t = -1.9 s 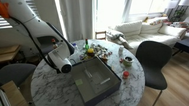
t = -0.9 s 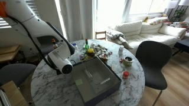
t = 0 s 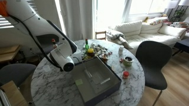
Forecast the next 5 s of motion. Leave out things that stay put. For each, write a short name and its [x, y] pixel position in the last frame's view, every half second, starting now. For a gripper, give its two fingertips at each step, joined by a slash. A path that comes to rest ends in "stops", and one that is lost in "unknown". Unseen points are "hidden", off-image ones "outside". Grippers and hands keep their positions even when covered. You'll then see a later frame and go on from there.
large gray open box: [96, 80] [96, 80] [96, 80] [96, 80] [96, 80] [96, 80] [96, 80] [97, 80] [98, 81] [99, 82] [99, 83]
clear rectangular bin: [97, 75] [97, 75] [97, 75] [97, 75] [97, 75] [97, 75] [97, 75] [97, 75] [99, 76] [100, 77] [100, 77]
gripper: [64, 55]/[61, 55] [63, 54]/[60, 55] [63, 54]/[60, 54] [63, 55]/[60, 55] [62, 56]/[59, 56] [62, 56]/[59, 57] [61, 58]/[58, 59] [62, 59]/[59, 60] [63, 61]/[60, 62] [64, 64]/[60, 65] [65, 66]/[56, 68]

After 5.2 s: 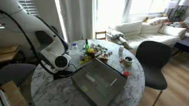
gripper: [65, 66]/[55, 68] [66, 66]/[59, 67] [64, 65]/[60, 66] [65, 64]/[61, 65] [65, 63]/[61, 64] [68, 63]/[59, 65] [68, 63]/[61, 65] [67, 64]/[64, 64] [66, 65]/[63, 65] [62, 65]/[59, 66] [61, 64]/[58, 64]

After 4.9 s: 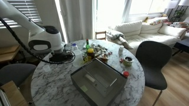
small wooden block: hidden [60, 64] [61, 63] [60, 63] [59, 63] [61, 64] [63, 66] [65, 68] stops
gripper: [61, 64]/[58, 64] [62, 65]/[59, 65] [63, 64]/[60, 65] [62, 61]/[59, 63] [62, 61]/[59, 63] [63, 61]/[60, 63] [65, 63]/[61, 64] [66, 64]/[63, 66] [66, 65]/[64, 66] [67, 65]/[62, 68] [69, 61]/[59, 66]

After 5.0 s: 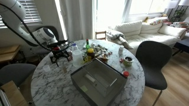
gripper: [69, 61]/[59, 66] [68, 59]/[58, 63] [68, 61]/[57, 64] [69, 64]/[59, 65] [68, 67]/[60, 65] [69, 65]/[63, 63] [69, 66]/[63, 62] [70, 67]/[65, 63] [68, 69]/[66, 66] [68, 69]/[65, 66] [67, 69]/[64, 65]

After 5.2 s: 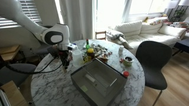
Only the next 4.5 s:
small wooden block: [65, 69] [65, 69] [65, 69] [61, 62] [57, 60] [57, 60] [57, 59] [58, 60] stops
gripper: [66, 69]/[64, 66] [64, 70]/[62, 68] [63, 68]/[62, 67] [60, 62]/[59, 61] [56, 60]/[55, 59] [56, 59]/[55, 59] [55, 59]/[54, 58] [57, 60]/[56, 59] stops

